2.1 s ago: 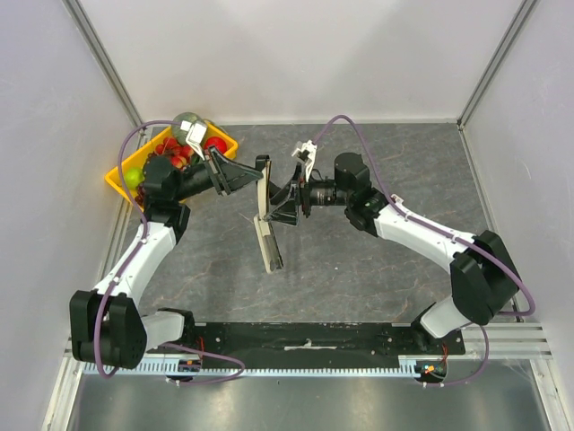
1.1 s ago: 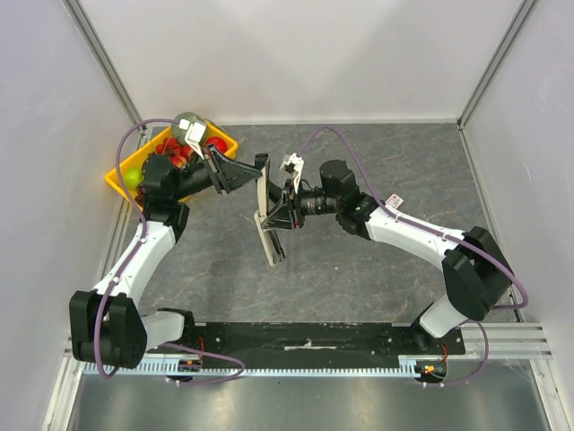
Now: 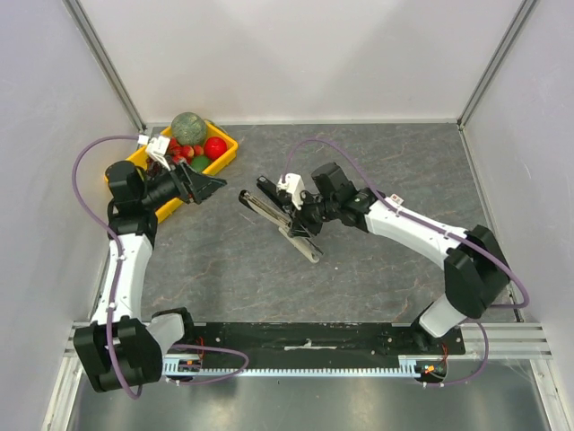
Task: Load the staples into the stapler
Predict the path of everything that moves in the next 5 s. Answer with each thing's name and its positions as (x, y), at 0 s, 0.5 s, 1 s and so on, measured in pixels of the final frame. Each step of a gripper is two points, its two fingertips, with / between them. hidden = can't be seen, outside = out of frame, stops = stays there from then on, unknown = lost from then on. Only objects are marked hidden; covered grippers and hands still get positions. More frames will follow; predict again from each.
beige stapler: (282, 224) (282, 237) (282, 250) stops
black stapler: (276, 194) (276, 194) (276, 194) (276, 194) (276, 194) (283, 195) (296, 196) (305, 199) (307, 204) (309, 209) (313, 211)
robot's left gripper: (211, 176)/(224, 180) (181, 180)/(199, 180) (175, 182)/(193, 181) (177, 182)/(195, 182) (185, 177)/(202, 183) (199, 169)/(217, 182) (227, 171)/(239, 195) (267, 167)/(272, 195) (295, 169)/(296, 194) (302, 188)/(300, 211) (307, 191)/(304, 212)
robot's right gripper: (289, 233)/(291, 229) (290, 254)/(291, 250) (285, 261)/(288, 245) (278, 212)/(288, 190) (286, 210)/(299, 192) (286, 204)/(290, 198) (294, 204)/(298, 198) (310, 206)/(313, 200) (314, 209)/(317, 202) (317, 212)/(319, 205) (321, 214)/(323, 208)

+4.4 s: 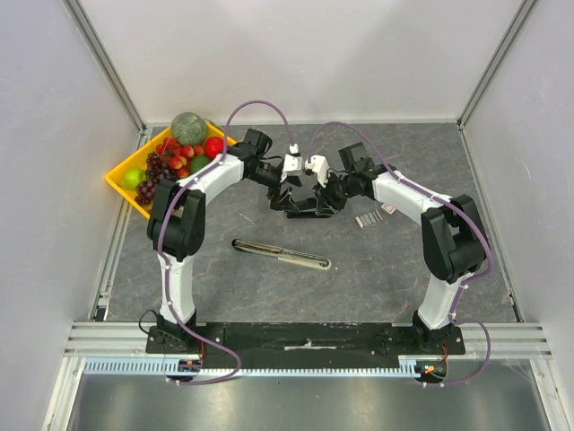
black stapler: (309, 209) (313, 211) (317, 212) (317, 211) (319, 206) (318, 202) (317, 199) (317, 195) (317, 189) (314, 185) (313, 187)
robot's left gripper: (301, 187)/(299, 210) (308, 191)/(304, 212) (305, 192)/(302, 212) (314, 199)/(312, 219) (316, 206)/(315, 212) (314, 202)/(313, 208) (314, 201)/(314, 207) (313, 197)/(314, 202) (314, 194)/(314, 200) (309, 182)/(309, 186) (306, 178)/(306, 182)
robot's right gripper: (316, 211)/(319, 205) (320, 214)/(323, 208) (326, 215)/(328, 209) (325, 214)/(328, 207) (326, 208)/(328, 201) (327, 202)/(331, 189) (326, 201)/(332, 183) (330, 196)/(335, 180) (329, 198)/(332, 189) (328, 195)/(329, 187) (325, 195)/(326, 188)

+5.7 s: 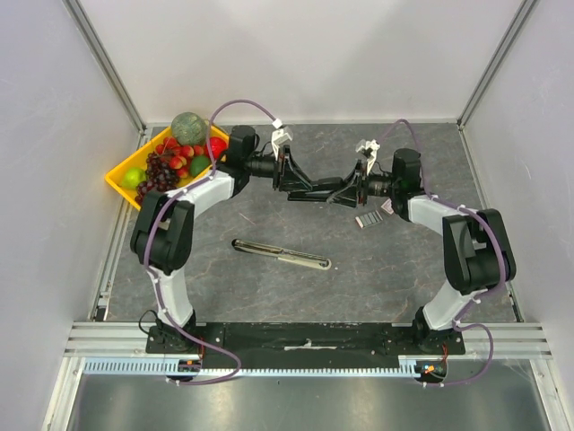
black stapler: (317, 189) (318, 202) (319, 210) (320, 212) (321, 214) (322, 215) (319, 211) (316, 207) (312, 201) (307, 194) (301, 182)
robot's left gripper: (312, 184)/(312, 188) (314, 202)/(315, 205) (312, 208)/(313, 214) (315, 211)/(315, 222) (312, 197)/(313, 210) (332, 200)/(329, 215) (335, 214)/(333, 222) (331, 209)/(331, 214) (319, 193)/(318, 197) (300, 166)/(299, 171) (285, 150)/(285, 154)
robot's right gripper: (328, 199)/(330, 193) (330, 213)/(333, 208) (329, 218)/(331, 212) (331, 219)/(333, 212) (332, 220)/(334, 212) (332, 221)/(334, 213) (333, 223)/(334, 215) (332, 220)/(334, 212) (323, 206)/(324, 197) stops

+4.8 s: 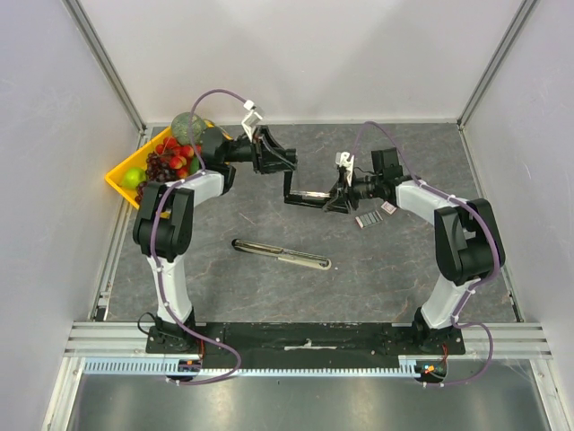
black stapler: (303, 189) (296, 180) (290, 185) (292, 188) (293, 188) (290, 187) (289, 186) (290, 186) (298, 196) stops
robot's left gripper: (295, 160)/(294, 164) (277, 140)/(277, 144) (287, 148)/(286, 153) (290, 151)/(289, 156) (292, 151)/(293, 155) (292, 149)/(293, 153) (291, 141)/(292, 144) (292, 146)/(292, 150) (305, 159)/(304, 164) stops
robot's right gripper: (325, 208)/(326, 199) (321, 203)/(322, 193) (324, 212)/(327, 192) (327, 215)/(329, 194) (313, 202)/(321, 179) (304, 212)/(310, 189) (296, 219)/(302, 197) (305, 206)/(309, 186) (301, 207)/(300, 188) (297, 213)/(296, 197) (295, 209)/(295, 206)

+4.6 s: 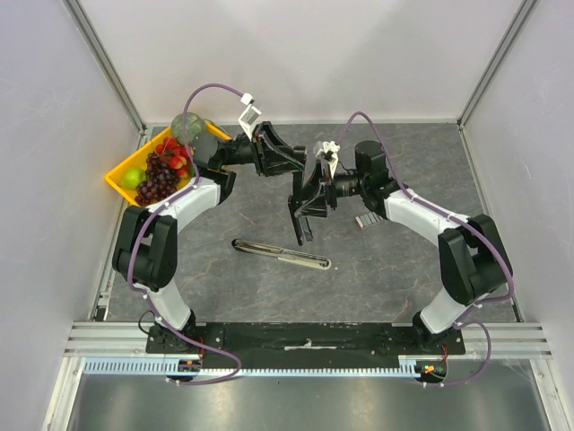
black stapler: (299, 197) (298, 191) (297, 189) (295, 194) (292, 199) (292, 206) (294, 215) stops
robot's left gripper: (306, 160)/(305, 165) (304, 157)/(303, 161) (295, 147)/(295, 151) (279, 143)/(278, 156) (207, 145)/(214, 153) (192, 174)/(207, 183) (194, 182)/(209, 191) (195, 184)/(209, 193) (195, 187)/(210, 197) (196, 197)/(213, 211) (198, 198)/(214, 212)
robot's right gripper: (296, 214)/(295, 200) (296, 208)/(296, 205) (302, 199)/(302, 195) (309, 197)/(310, 194) (298, 200)/(300, 197) (300, 211)/(301, 207) (302, 220)/(303, 216) (300, 226)/(303, 212) (338, 186)/(350, 171) (363, 208)/(369, 205) (369, 212)/(373, 210)

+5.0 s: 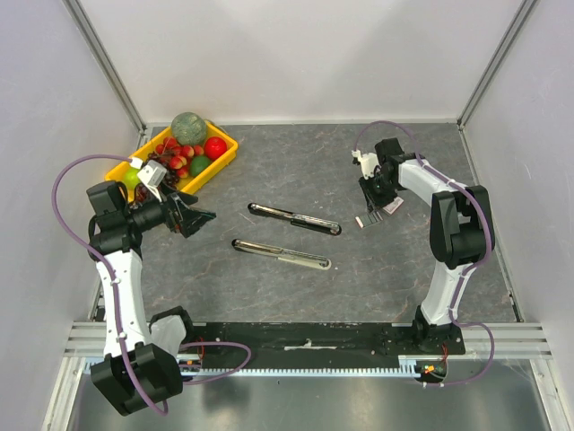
robot's right gripper: (370, 212)/(373, 210) (371, 212)/(373, 211) (371, 215)/(374, 213) (373, 215)/(377, 213) (375, 215)/(379, 213) (377, 215)/(380, 213) (377, 217)/(383, 214) (375, 220)/(383, 217) (373, 221)/(381, 219) (374, 218)/(383, 216) (377, 216)/(383, 214)

